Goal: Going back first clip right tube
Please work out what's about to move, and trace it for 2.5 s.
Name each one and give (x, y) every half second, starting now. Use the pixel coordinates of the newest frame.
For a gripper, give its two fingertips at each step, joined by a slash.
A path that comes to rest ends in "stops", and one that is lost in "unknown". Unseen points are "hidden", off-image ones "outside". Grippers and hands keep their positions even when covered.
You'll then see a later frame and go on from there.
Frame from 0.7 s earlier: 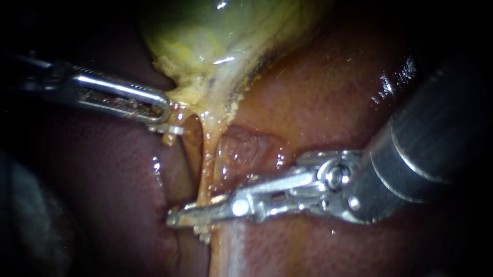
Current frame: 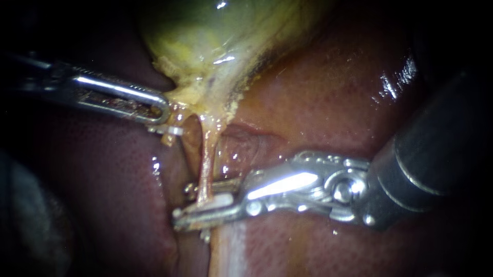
white surgical clip: (204, 205) (215, 207) (221, 204) (222, 201) (223, 204) (226, 205)
thin tissue tube (cystic artery): (206, 183) (216, 183) (222, 182) (222, 182) (224, 184) (227, 186)
left gripper: (169, 108)/(166, 115) (168, 108)/(166, 115) (168, 108)/(166, 115) (168, 108)/(166, 115) (174, 110)/(171, 118) (183, 115)/(180, 122)
right gripper: (186, 189)/(176, 226) (200, 188)/(192, 234) (217, 175)/(209, 226) (251, 151)/(245, 206) (291, 136)/(293, 191) (303, 135)/(304, 190)

